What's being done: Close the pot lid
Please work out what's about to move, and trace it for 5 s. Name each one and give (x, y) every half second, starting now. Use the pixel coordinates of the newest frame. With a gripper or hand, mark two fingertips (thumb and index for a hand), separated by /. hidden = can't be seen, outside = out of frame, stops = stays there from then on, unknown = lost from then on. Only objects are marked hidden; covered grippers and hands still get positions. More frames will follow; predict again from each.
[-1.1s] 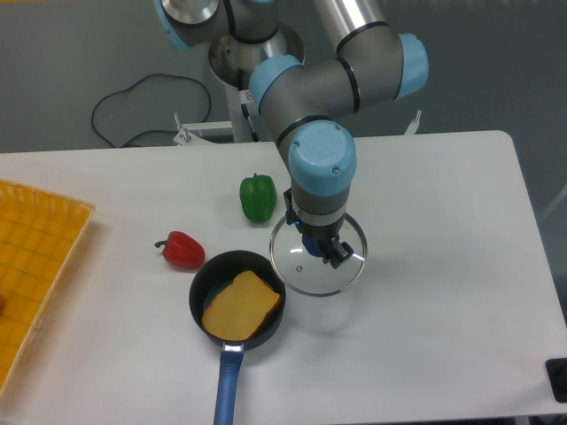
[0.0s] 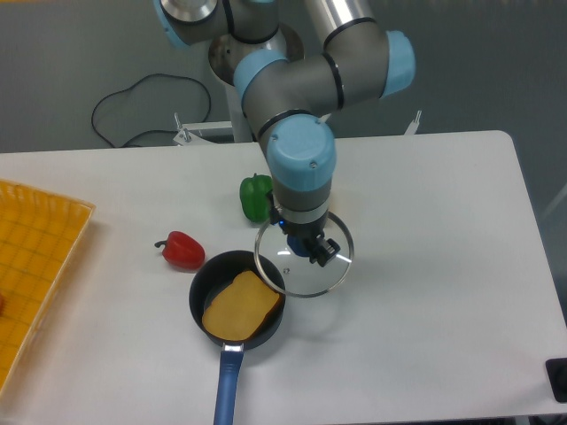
glass lid with blue knob: (304, 253) (270, 269) (252, 275) (240, 288) (238, 289) (237, 291) stops
gripper: (313, 255)/(294, 235) (280, 271)/(259, 254) (258, 277)/(237, 261) (248, 290)/(226, 275) (246, 291)/(224, 276) (244, 293)/(222, 277) (243, 294)/(221, 278) (246, 296)/(220, 278) (248, 299)/(219, 278) stops

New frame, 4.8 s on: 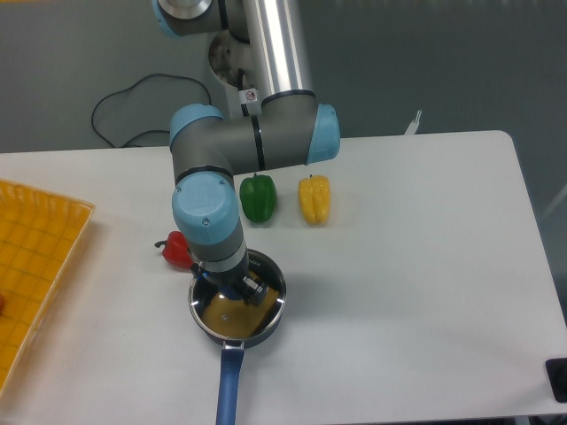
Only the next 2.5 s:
glass lid with blue knob: (237, 295) (237, 295) (237, 295) (237, 295) (203, 305) (175, 305)
dark pot with blue handle: (237, 308) (237, 308) (237, 308) (236, 308) (202, 320) (174, 319)
yellow bread slice: (240, 305) (240, 305) (240, 305) (239, 305) (207, 316) (183, 316)
human hand: outside outside outside (202, 407)/(229, 401) (170, 413)/(195, 400) (136, 349)/(142, 302)
gripper: (249, 299)/(220, 279) (253, 301)/(216, 276) (257, 297)/(217, 270) (278, 280)/(244, 244) (301, 250)/(275, 208) (295, 229)/(273, 186)

